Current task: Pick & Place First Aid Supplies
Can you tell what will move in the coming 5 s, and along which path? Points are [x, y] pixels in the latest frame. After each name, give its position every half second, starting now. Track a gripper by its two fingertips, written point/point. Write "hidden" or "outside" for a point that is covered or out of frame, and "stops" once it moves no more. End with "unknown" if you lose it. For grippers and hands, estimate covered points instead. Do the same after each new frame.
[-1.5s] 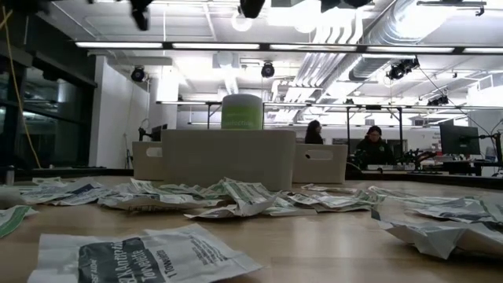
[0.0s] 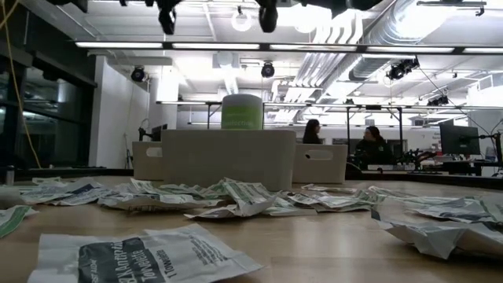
robot's left gripper: outside [176, 90]/[176, 90] [169, 134]/[169, 134] [168, 139]/[170, 140] [169, 116]/[176, 115] [131, 99]/[138, 94] [106, 100]/[109, 95] [98, 125]/[107, 123] [89, 139]/[103, 140] [85, 170]/[100, 170] [83, 179]/[98, 181]
robot's right gripper: outside [258, 6]/[263, 23] [262, 18]/[268, 33] [263, 20]/[269, 36] [266, 28]/[272, 43] [276, 44]/[283, 58] stops

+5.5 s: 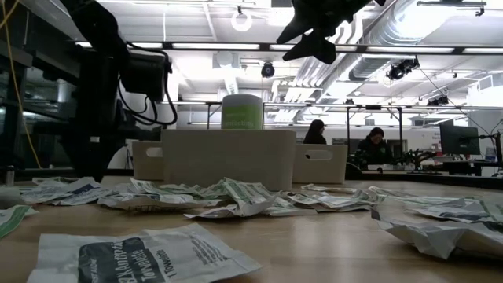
small flat sachet: [86, 182] [101, 162] [151, 116] [203, 93] [222, 112] hidden hidden hidden hidden hidden hidden
robot's left gripper: [72, 192]/[81, 193] [88, 183]/[89, 183] [163, 109]/[163, 109] [217, 84]/[217, 84] [232, 112]/[232, 112] [240, 127]/[240, 127] [238, 130]/[239, 129] [223, 119]/[226, 115] [193, 110]/[195, 108] [180, 110]/[183, 107] [154, 109]/[158, 103]
robot's right gripper: [279, 43]/[284, 57] [282, 46]/[287, 61] [286, 51]/[291, 65] [288, 59]/[296, 71] [292, 65]/[301, 77] [293, 65]/[302, 77] [292, 65]/[302, 77] [295, 63]/[304, 77] [311, 73]/[318, 87] [336, 87]/[340, 102] [332, 107]/[339, 131]

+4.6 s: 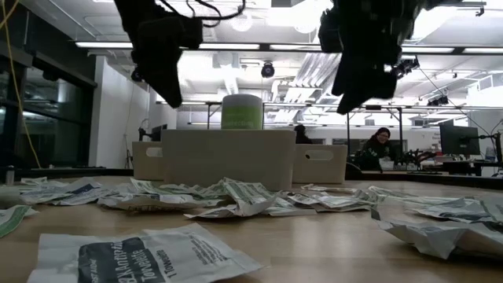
small white packet: [296, 194] [296, 194] [296, 194] [296, 194] [296, 194] [294, 192] [281, 156] [265, 110] hidden hidden hidden
robot's left gripper: [176, 107]/[179, 105] [151, 106]/[155, 100] [145, 100]/[148, 93] [136, 105]/[139, 100] stops
robot's right gripper: [336, 93]/[340, 111] [329, 112]/[337, 136] [326, 157]/[329, 171] [313, 189]/[306, 188] [309, 197]/[305, 194] [313, 208]/[313, 207] [316, 161]/[316, 161] [284, 110]/[284, 110] [247, 94]/[247, 94] [259, 122]/[259, 123] [253, 127]/[259, 131]

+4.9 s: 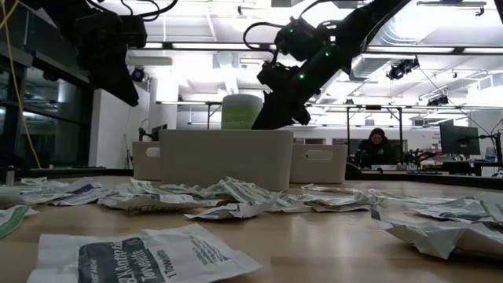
white wrapped adhesive bandage: [329, 189] [329, 189] [329, 189] [329, 189] [330, 189] [330, 189] [339, 189] [346, 182] [297, 123] [240, 31] [212, 10]
robot's left gripper: [137, 105]/[138, 99] [136, 105]/[137, 100] [136, 105]/[137, 99] [137, 105]/[137, 99] [136, 105]/[137, 100] [137, 105]/[137, 100] [137, 105]/[137, 99] [138, 104]/[139, 98] [165, 76]/[166, 66] [188, 35]/[186, 21] [192, 22]/[188, 8]
robot's right gripper: [254, 128]/[258, 131] [279, 113]/[285, 118] [349, 132]/[338, 134] [358, 166]/[341, 166] [354, 181]/[339, 179] [368, 194]/[352, 192] [373, 202]/[366, 201] [362, 176]/[362, 176] [305, 100]/[305, 100] [257, 19]/[257, 19] outside

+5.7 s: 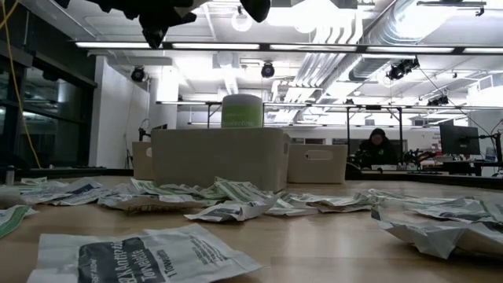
white wrapped adhesive bandage: [195, 2] [197, 2] [185, 49] [174, 95] [167, 120] hidden hidden hidden hidden hidden hidden
robot's left gripper: [195, 17]/[191, 3] [193, 11]/[193, 11] [188, 44]/[188, 44] [165, 99]/[165, 99] [161, 135]/[161, 135] [162, 141]/[165, 140] [173, 122]/[178, 118] [160, 93]/[165, 88] [164, 78]/[168, 72] [162, 74]/[167, 67] [162, 79]/[168, 73]
robot's right gripper: outside outside outside/[221, 11] [236, 13]/[245, 25] [242, 22]/[251, 32] [245, 26]/[254, 36] [279, 55]/[288, 62] [320, 93]/[327, 100] [397, 114]/[392, 131] [444, 155]/[410, 160] [438, 191]/[411, 195]

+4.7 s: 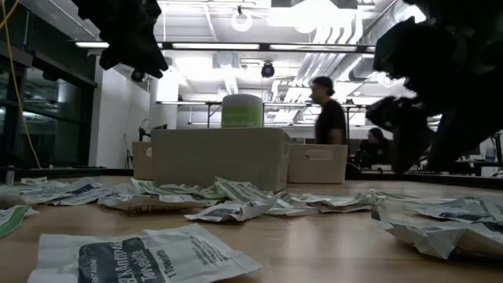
green and white gauze packet: [410, 199] [413, 200] [418, 200] [421, 200] [414, 199] [405, 199] [405, 199] [405, 199] [393, 178] [372, 141] [356, 112]
robot's right gripper: [431, 168]/[398, 170] [448, 188]/[422, 197] [440, 187]/[425, 196] [434, 195]/[432, 196] [421, 185]/[421, 185] [386, 142]/[386, 142] [423, 147]/[409, 158] [415, 194]/[400, 205] [400, 202]/[400, 202] [386, 162]/[386, 162] [331, 91]/[331, 91]

